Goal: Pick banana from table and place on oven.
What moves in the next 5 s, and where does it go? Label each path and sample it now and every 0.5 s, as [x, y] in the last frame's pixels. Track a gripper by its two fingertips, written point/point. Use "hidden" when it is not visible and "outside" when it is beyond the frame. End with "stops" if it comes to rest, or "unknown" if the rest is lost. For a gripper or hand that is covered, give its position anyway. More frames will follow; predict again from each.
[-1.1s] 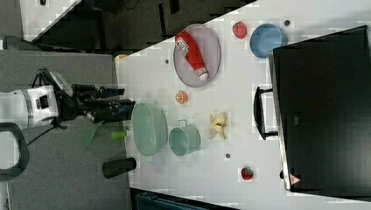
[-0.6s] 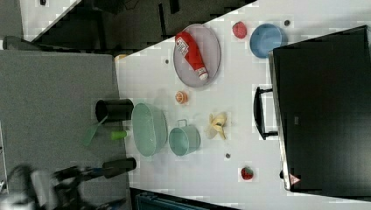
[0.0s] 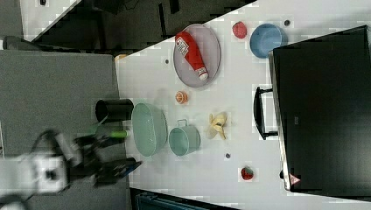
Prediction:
yellow plush peeled banana: [217, 125] [217, 125] [217, 125] [217, 125] [217, 125] [215, 123] [196, 121] [164, 121] [133, 120] [195, 114] [243, 118]
black robot gripper: [124, 139]/[141, 162] [184, 128]/[198, 147] [197, 119]/[211, 136] [206, 118]/[219, 132] [212, 124]/[221, 135] [210, 124]/[216, 131] [191, 123]/[196, 129] [157, 123]/[163, 131] [124, 122]/[130, 132] [187, 116]/[195, 126] [217, 112]/[230, 126]

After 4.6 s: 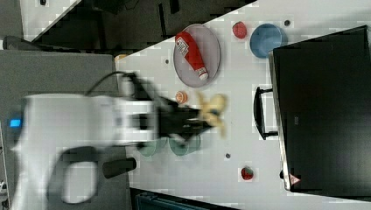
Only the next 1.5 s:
yellow plush peeled banana: [212, 112] [254, 120] [296, 128] [339, 136]
black robot gripper: [205, 114]/[213, 125] [222, 112]/[236, 127] [238, 109]/[259, 129] [254, 107]/[282, 130]

